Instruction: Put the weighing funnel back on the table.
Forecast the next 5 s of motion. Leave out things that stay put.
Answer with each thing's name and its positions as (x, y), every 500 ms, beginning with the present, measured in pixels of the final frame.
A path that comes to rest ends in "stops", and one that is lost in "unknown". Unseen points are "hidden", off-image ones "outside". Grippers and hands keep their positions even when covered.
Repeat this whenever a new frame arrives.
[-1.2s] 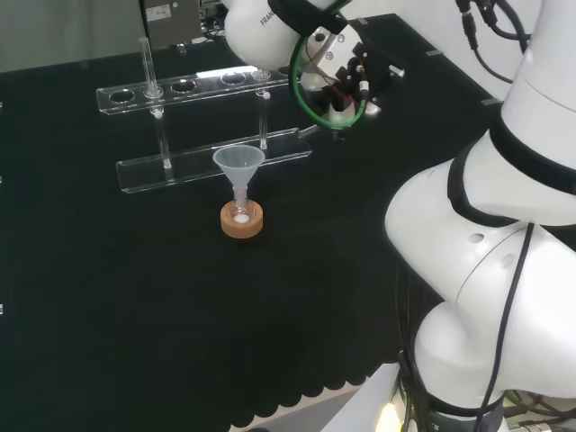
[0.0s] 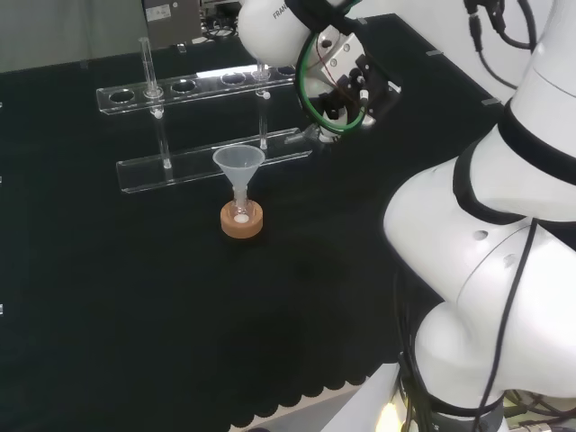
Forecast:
glass weighing funnel: (312, 135) (314, 130) (315, 125) (316, 126) (314, 134) (312, 145) (311, 155) (311, 161) (313, 168) stops
robot's hand: (327, 132) (298, 118) (313, 121) (331, 126) (327, 135) (324, 147) (323, 159) (322, 162) (322, 170) (322, 173) (324, 175)

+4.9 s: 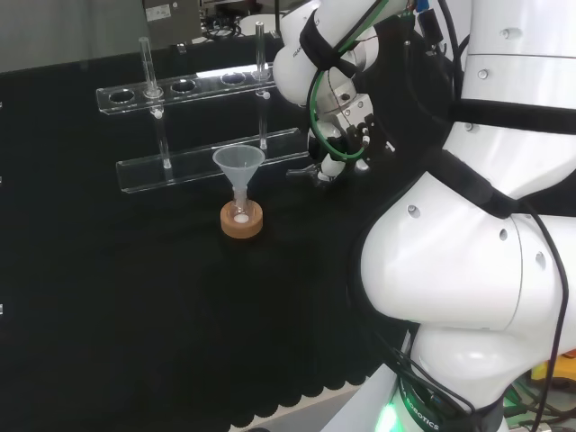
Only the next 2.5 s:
robot's hand: (324, 175) (325, 178) (327, 174) (324, 171) (331, 161) (332, 139)

